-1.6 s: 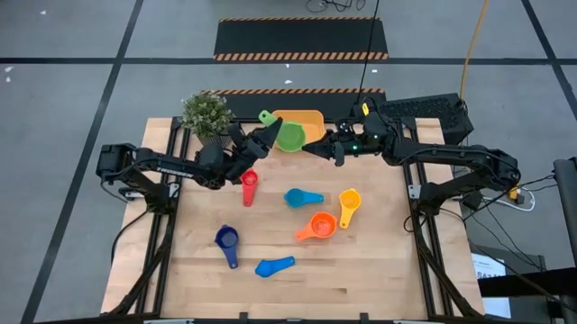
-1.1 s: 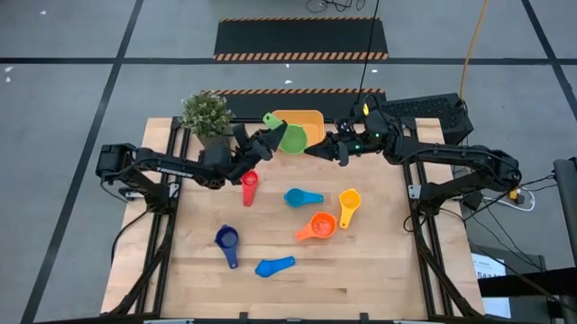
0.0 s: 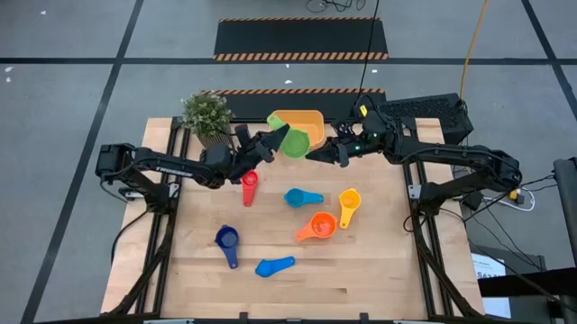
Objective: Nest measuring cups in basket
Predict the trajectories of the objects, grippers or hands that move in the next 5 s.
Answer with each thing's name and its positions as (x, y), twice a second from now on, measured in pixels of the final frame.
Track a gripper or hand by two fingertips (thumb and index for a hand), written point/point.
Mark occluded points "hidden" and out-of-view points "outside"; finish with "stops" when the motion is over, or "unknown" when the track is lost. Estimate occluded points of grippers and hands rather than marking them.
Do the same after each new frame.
green measuring cup: (290, 139) (279, 130) (270, 122) (268, 116) (270, 116) (272, 118) (273, 118) (275, 117) (282, 114) (292, 119) (294, 130)
robot's left gripper: (292, 130)/(292, 130) (280, 119)/(280, 119) (262, 112)/(262, 112) (257, 102)/(257, 102) (262, 106)/(262, 106) (263, 108)/(263, 108) (264, 108)/(264, 108) (266, 111)/(266, 108) (260, 116)/(263, 110) (259, 124)/(261, 118) (268, 140)/(269, 136)
robot's right gripper: (307, 153)/(307, 152) (306, 137)/(306, 137) (308, 125)/(307, 125) (298, 124)/(297, 126) (295, 120)/(294, 122) (295, 118)/(294, 121) (295, 120)/(294, 121) (294, 121)/(294, 121) (307, 108)/(307, 108) (316, 114)/(316, 114) (314, 126)/(314, 126)

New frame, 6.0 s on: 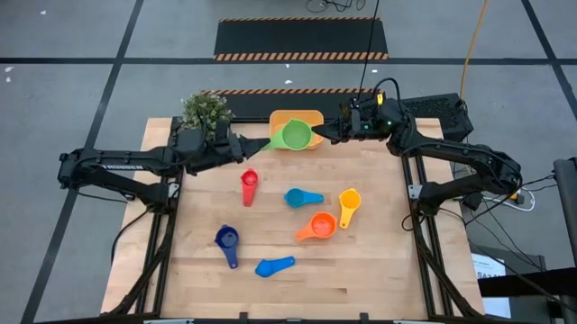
green measuring cup: (291, 137) (289, 146) (292, 175) (305, 204) (313, 218) (318, 220) (318, 220) (317, 220) (318, 221) (319, 224) (319, 227)
robot's left gripper: (270, 141)/(271, 140) (271, 148)/(271, 148) (269, 181)/(269, 180) (291, 212)/(291, 212) (302, 229)/(302, 229) (306, 223)/(306, 223) (307, 223)/(308, 223) (307, 224)/(307, 223) (306, 220)/(307, 219) (306, 222)/(307, 221) (302, 242)/(308, 240)
robot's right gripper: (313, 128)/(313, 128) (314, 127)/(313, 129) (330, 132)/(326, 136) (355, 152)/(353, 154) (360, 162)/(357, 162) (369, 176)/(365, 175) stops

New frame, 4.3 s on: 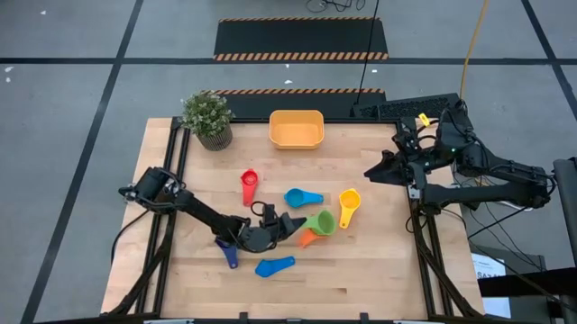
robot's left gripper: (307, 220)/(307, 220) (305, 229)/(309, 227) (291, 258)/(300, 257) (300, 251)/(313, 263) (305, 224)/(320, 244) (303, 238)/(316, 258) (304, 236)/(318, 255) (305, 227)/(320, 246) (306, 236)/(321, 253) (304, 236)/(318, 252) (309, 237)/(315, 246)

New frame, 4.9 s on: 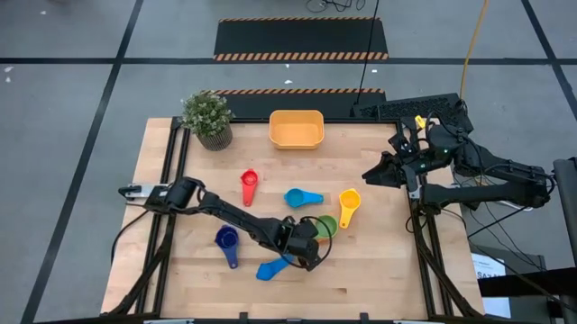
navy measuring cup: (228, 244) (228, 244) (228, 244) (228, 244) (228, 244) (228, 244) (228, 244) (228, 244) (228, 244) (231, 242) (237, 228)
robot's left gripper: (308, 237)/(315, 247) (309, 238)/(313, 246) (308, 238)/(311, 245) (289, 237)/(302, 250) (252, 252)/(264, 260) (226, 275)/(238, 282) (224, 271)/(238, 274) (222, 260)/(244, 261) (224, 259)/(244, 258) (227, 260)/(235, 261) (219, 237)/(226, 241)
robot's right gripper: (366, 181)/(363, 177) (367, 183)/(363, 179) (367, 183)/(363, 179) (364, 185)/(362, 181) (350, 174)/(351, 173) (345, 168)/(348, 169) (334, 183)/(337, 183) (339, 192)/(341, 191) (350, 189)/(352, 187) (352, 190)/(354, 188) (345, 190)/(349, 191)

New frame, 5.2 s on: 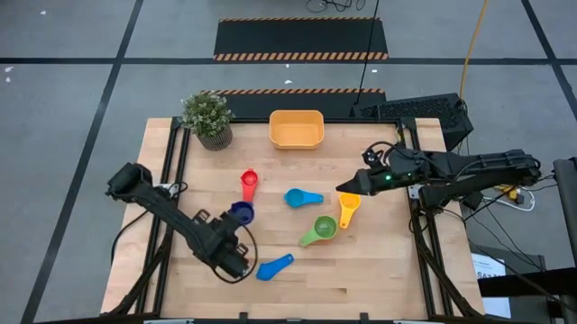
navy measuring cup: (239, 219) (254, 208) (277, 194) (294, 184) (298, 184) (300, 187) (293, 200) (283, 214) stops
teal measuring cup: (302, 198) (302, 198) (302, 198) (302, 198) (302, 198) (302, 198) (302, 198) (302, 191) (301, 186) stops
robot's left gripper: (221, 226)/(227, 232) (235, 208)/(239, 216) (262, 200)/(267, 207) (281, 193)/(286, 199) (283, 186)/(286, 194) (284, 186)/(286, 194) (287, 187)/(289, 193) (284, 193)/(284, 193) (266, 208)/(268, 212) (259, 198)/(262, 216) (272, 192)/(273, 208)
robot's right gripper: (337, 189)/(340, 190) (329, 190)/(332, 193) (332, 175)/(335, 179) (337, 157)/(337, 161) (334, 153)/(337, 158) (326, 169)/(331, 173) (322, 180)/(327, 183) (325, 185)/(330, 187) (328, 187)/(334, 189) (330, 189)/(336, 190) (333, 191)/(339, 191)

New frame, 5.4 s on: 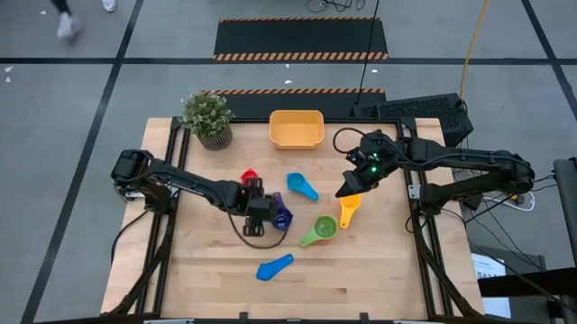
human hand: outside outside outside (53, 52)/(47, 65) (41, 107)/(33, 119) (54, 86)/(57, 89) outside outside outside outside (56, 44)/(67, 44)
robot's left gripper: (262, 199)/(262, 216) (272, 200)/(274, 216) (284, 193)/(289, 209) (286, 176)/(288, 192) (286, 181)/(276, 193) (279, 192)/(267, 202) (281, 200)/(269, 210) (284, 200)/(273, 210) (262, 213)/(251, 224) (267, 206)/(266, 223) (270, 215)/(268, 236)
robot's right gripper: (337, 196)/(342, 195) (344, 197)/(349, 196) stops

